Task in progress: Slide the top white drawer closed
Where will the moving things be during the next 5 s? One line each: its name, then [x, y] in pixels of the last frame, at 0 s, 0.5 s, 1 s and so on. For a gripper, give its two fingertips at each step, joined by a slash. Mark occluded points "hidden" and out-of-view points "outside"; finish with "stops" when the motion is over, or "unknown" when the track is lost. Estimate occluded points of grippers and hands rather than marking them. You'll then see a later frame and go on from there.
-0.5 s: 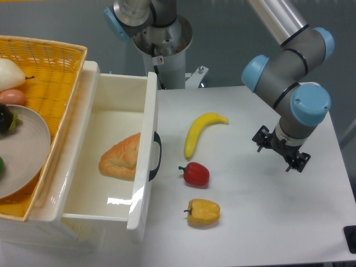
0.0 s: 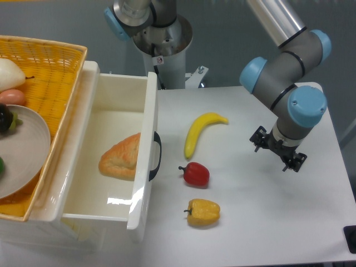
white drawer with black handle: [115, 153] [115, 153] [115, 153] [115, 153] [115, 153] [115, 153] [115, 153] [112, 152] [107, 151] [99, 150] [87, 150]
triangular golden pastry: [124, 158] [124, 158] [124, 158] [124, 158] [124, 158] [124, 158] [124, 158] [121, 157] [117, 156] [108, 155] [96, 155]
gripper: [286, 167]/[260, 150] [269, 166]/[243, 154] [253, 166]/[229, 159] [221, 161]/[219, 160] [196, 166]/[194, 165] [179, 161]/[177, 160] [170, 161]/[168, 160] [163, 161]/[161, 160] [155, 155]/[153, 154] [148, 155]/[146, 154] [136, 155]/[134, 154]

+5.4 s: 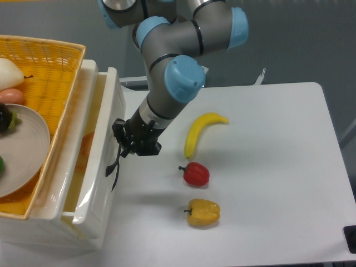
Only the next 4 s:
white drawer with black handle: [75, 151] [64, 151] [58, 153] [55, 155] stops
gripper: [125, 155]/[123, 154] [114, 155]/[112, 154] [110, 157]/[108, 155] [107, 162]/[103, 160] [151, 165]/[142, 160] [232, 165]/[215, 159] [291, 159]/[261, 149] [311, 157]/[284, 141] [324, 175]/[297, 157]

